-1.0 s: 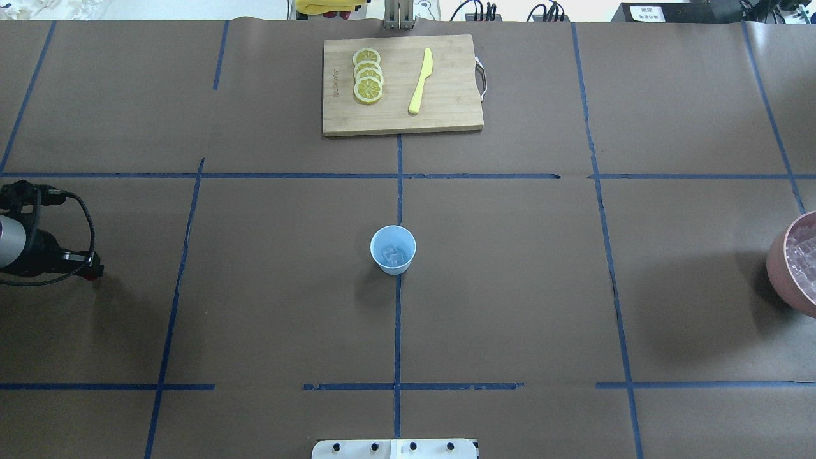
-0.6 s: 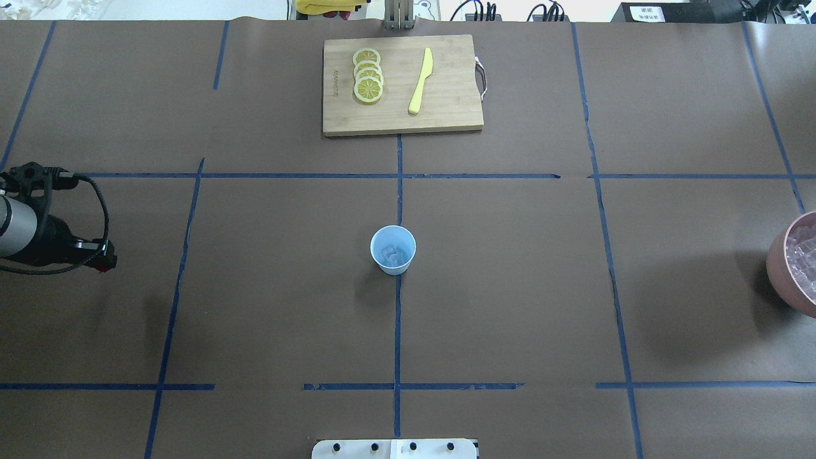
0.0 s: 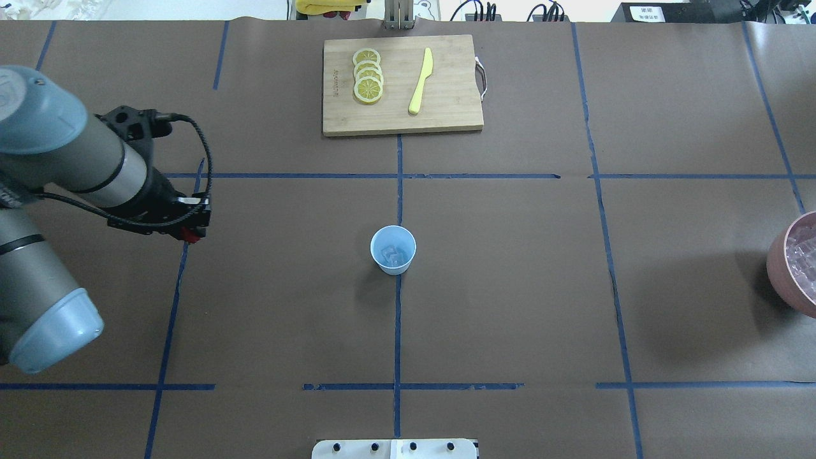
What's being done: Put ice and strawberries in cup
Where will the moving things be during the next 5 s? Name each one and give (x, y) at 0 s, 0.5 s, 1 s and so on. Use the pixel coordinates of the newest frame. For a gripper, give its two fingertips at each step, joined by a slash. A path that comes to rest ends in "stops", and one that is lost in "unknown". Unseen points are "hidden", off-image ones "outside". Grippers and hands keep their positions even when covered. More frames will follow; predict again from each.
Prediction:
red strawberry: (190, 235) (287, 230) (378, 227) (388, 242) (385, 250) stops
robot's left gripper: (193, 243)/(211, 241) (324, 238)/(341, 232) (373, 237)/(388, 230) (383, 252)/(403, 243) (368, 256)/(416, 237) (277, 251)/(332, 246) (97, 217)/(155, 232) outside outside outside outside

